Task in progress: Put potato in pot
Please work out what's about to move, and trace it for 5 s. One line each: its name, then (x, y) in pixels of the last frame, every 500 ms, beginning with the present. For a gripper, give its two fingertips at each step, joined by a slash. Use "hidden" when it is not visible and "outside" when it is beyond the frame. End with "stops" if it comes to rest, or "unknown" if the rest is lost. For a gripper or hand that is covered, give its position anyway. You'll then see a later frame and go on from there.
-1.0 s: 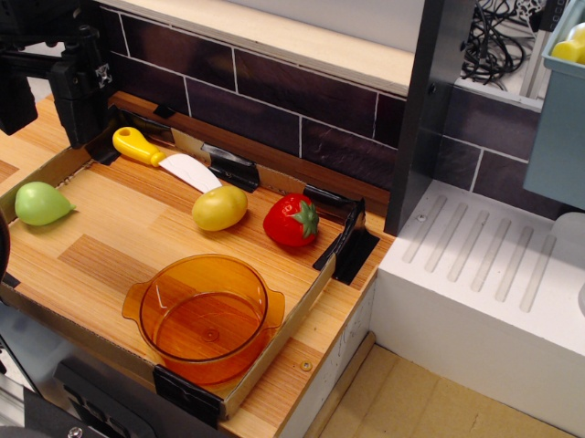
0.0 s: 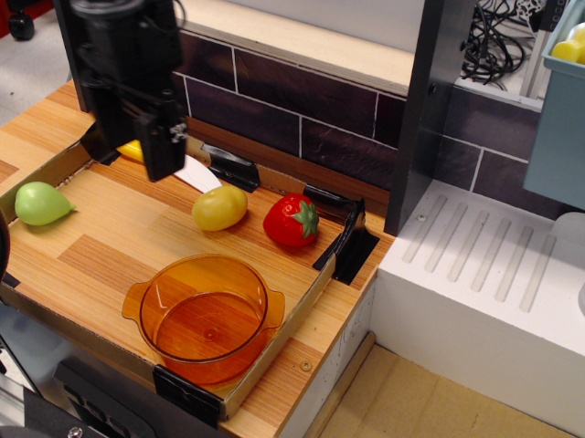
yellow potato: (219, 208) (219, 208) (219, 208) (218, 207) (209, 202) (192, 181) (174, 163) (213, 224) (203, 264) (206, 299) (209, 334)
black robot gripper: (117, 142)/(165, 174) (151, 150)/(194, 174) (165, 171)/(213, 190) (185, 182)/(233, 206) (193, 193)/(235, 216) (178, 172)/(219, 195) (158, 155)/(205, 178) (198, 214)/(249, 243) (191, 253)/(240, 286) (169, 197)/(225, 226) (146, 141)/(210, 167)

